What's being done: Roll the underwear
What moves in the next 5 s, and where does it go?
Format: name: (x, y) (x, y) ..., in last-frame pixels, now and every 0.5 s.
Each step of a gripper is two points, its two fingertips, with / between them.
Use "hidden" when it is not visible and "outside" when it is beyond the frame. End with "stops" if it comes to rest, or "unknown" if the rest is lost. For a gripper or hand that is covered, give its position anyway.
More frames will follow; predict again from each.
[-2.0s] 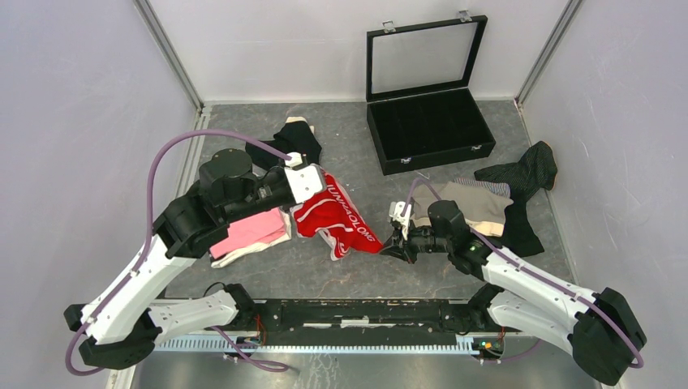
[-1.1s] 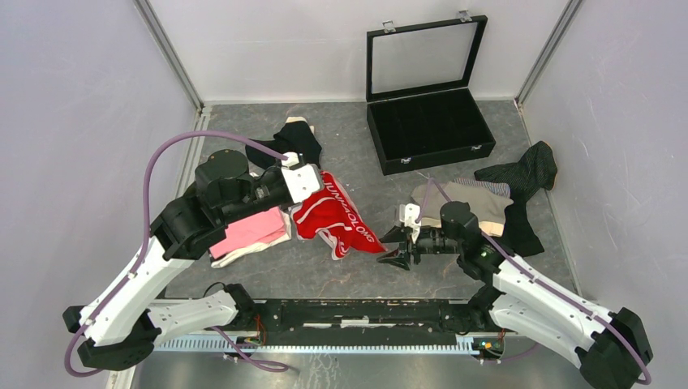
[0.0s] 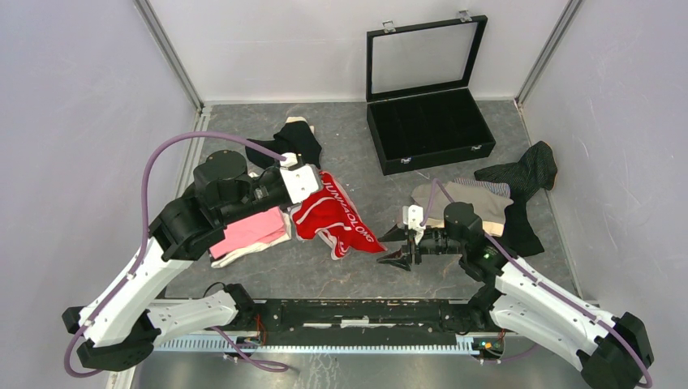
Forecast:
red underwear with white trim: (334, 218) (334, 218) (334, 218) (334, 218) (334, 220) (330, 223) (326, 234) (351, 237) (356, 227) stops
robot's left gripper: (324, 174)/(324, 174) (324, 174)/(324, 174) (324, 174)/(324, 174) (324, 174)/(324, 174) (323, 175)/(323, 175) (298, 181)/(298, 181) (280, 178)/(280, 178) (322, 179)/(322, 179) (333, 166)/(333, 166) (331, 157)/(339, 162) (308, 147)/(329, 151)
robot's right gripper: (377, 260)/(377, 241) (376, 260)/(377, 240) (375, 258)/(376, 240) (374, 257)/(376, 243) (380, 238)/(380, 238) (386, 244)/(386, 244) (378, 258)/(378, 258) (401, 257)/(401, 257) (405, 241)/(405, 241) (406, 237)/(412, 232) (402, 224)/(409, 219)

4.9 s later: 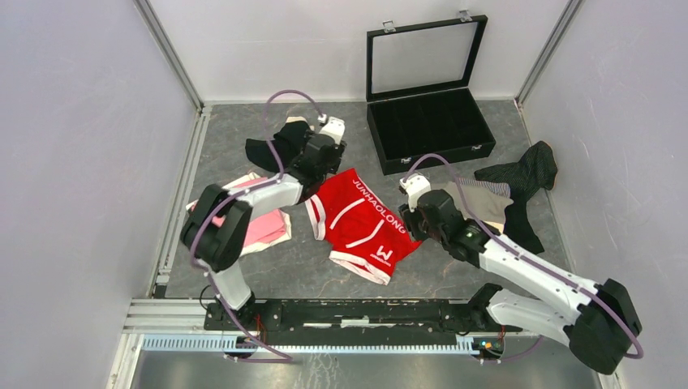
robot's left gripper: (312, 149)/(332, 155) (316, 176)/(323, 176) (323, 188)/(323, 188) (316, 189)/(316, 189) (313, 188)/(313, 188) (331, 178)/(331, 178) (334, 216)/(334, 216) (319, 208)/(319, 208) (352, 210)/(352, 210) (357, 255)/(357, 255) (339, 251)/(339, 251)
robot's right gripper: (405, 225)/(414, 219) (398, 233)/(398, 233) (400, 237)/(400, 237) (405, 241)/(405, 241) (415, 244)/(415, 244) (401, 244)/(401, 244) (409, 244)/(409, 244) (413, 243)/(413, 243) (406, 245)/(406, 245) (408, 248)/(408, 248) (412, 244)/(412, 244)

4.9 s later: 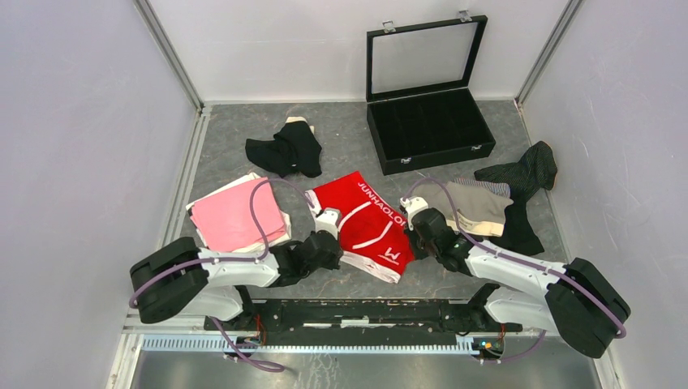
robot's left gripper: (342, 251)/(342, 251) (331, 249)/(331, 249) (352, 238)/(352, 238) (358, 247)/(358, 247) (329, 253)/(329, 253) (334, 232)/(355, 240) (355, 250)/(376, 266) (365, 266)/(385, 285) (370, 275)/(387, 294) (369, 283)/(380, 296) (374, 289)/(374, 289)
robot's right gripper: (411, 244)/(411, 244) (413, 247)/(413, 247) (417, 242)/(422, 240) (421, 238)/(430, 235) (416, 242)/(433, 238) (411, 254)/(428, 251) (409, 256)/(420, 255) (412, 257)/(419, 256) (417, 257)/(417, 257) stops

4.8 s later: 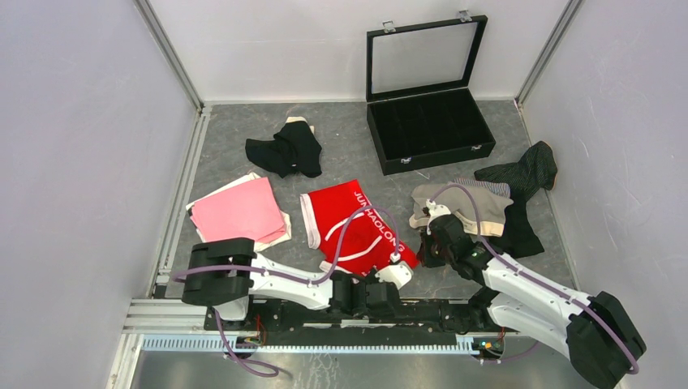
red underwear with white trim: (357, 234) (362, 235) (367, 235) (368, 231) (367, 227) (361, 224) (356, 222) (354, 219) (351, 217) stops
robot's left gripper: (375, 291)/(375, 292) (385, 286)/(385, 286) (401, 278)/(401, 278) (378, 234)/(378, 234) (350, 216)/(350, 216) (327, 213)/(327, 213) (321, 205)/(321, 205) (319, 203)/(319, 203) (314, 199)/(315, 199) (306, 182)/(322, 184) (328, 186)/(336, 187)
robot's right gripper: (418, 256)/(418, 256) (427, 257)/(427, 257) (434, 243)/(434, 243) (419, 213)/(419, 213) (395, 191)/(395, 191) (382, 183)/(382, 183) (372, 181)/(372, 181) (372, 180)/(372, 180) (369, 178)/(369, 178) (369, 177)/(378, 175) (379, 194)/(384, 192)

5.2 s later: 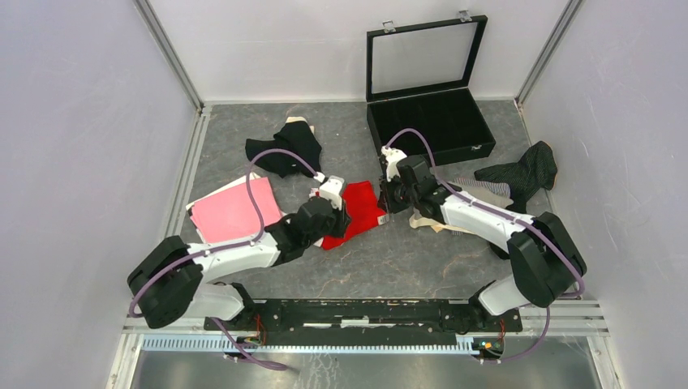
red underwear with white trim: (348, 214) (349, 214) (350, 214) (354, 216) (358, 218) (356, 226) (369, 244) (371, 245) stops
robot's left gripper: (348, 217)/(350, 218) (340, 233)/(342, 233) (327, 239)/(328, 240) (326, 235)/(327, 235) (336, 233)/(336, 233) (326, 246)/(326, 246) (318, 217)/(318, 217) (340, 214)/(340, 214) (359, 235)/(359, 235) stops
robot's right gripper: (379, 204)/(381, 203) (377, 213)/(378, 212) (382, 213)/(383, 213) (382, 227)/(386, 225) (376, 215)/(376, 215) (380, 230)/(380, 230) (377, 249)/(387, 242) (398, 250)/(420, 242) (391, 252)/(409, 244) (394, 259)/(409, 253) (402, 259)/(407, 257)

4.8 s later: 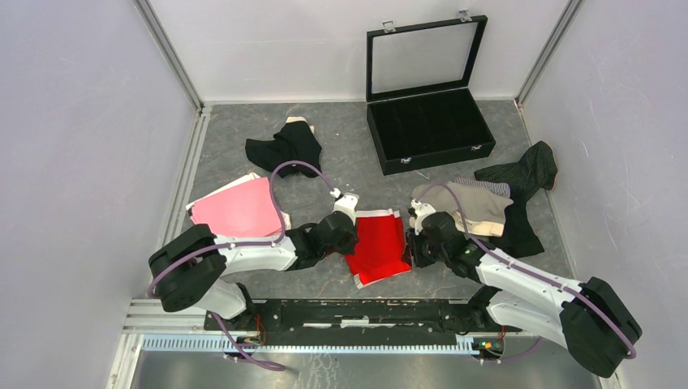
red underwear with white trim: (376, 247) (376, 247) (374, 246) (370, 247) (366, 247) (364, 246) (363, 246) (364, 246) (374, 243) (374, 235) (367, 233)
robot's left gripper: (358, 239)/(358, 239) (363, 232)/(363, 232) (368, 221)/(373, 223) (376, 212)/(390, 216) (381, 218)/(399, 223) (381, 216)/(398, 222) (385, 218)/(397, 222) (389, 219)/(389, 219) (383, 204)/(383, 204) (370, 198)/(370, 198) (355, 204)/(355, 204)
robot's right gripper: (402, 258)/(407, 256) (399, 259)/(409, 255) (398, 261)/(405, 259) (397, 259)/(397, 259) (394, 258)/(394, 258) (390, 261)/(390, 261) (389, 261)/(389, 261) (390, 260)/(390, 260) (407, 251)/(407, 251) (411, 234)/(411, 234) (396, 242)/(396, 242)

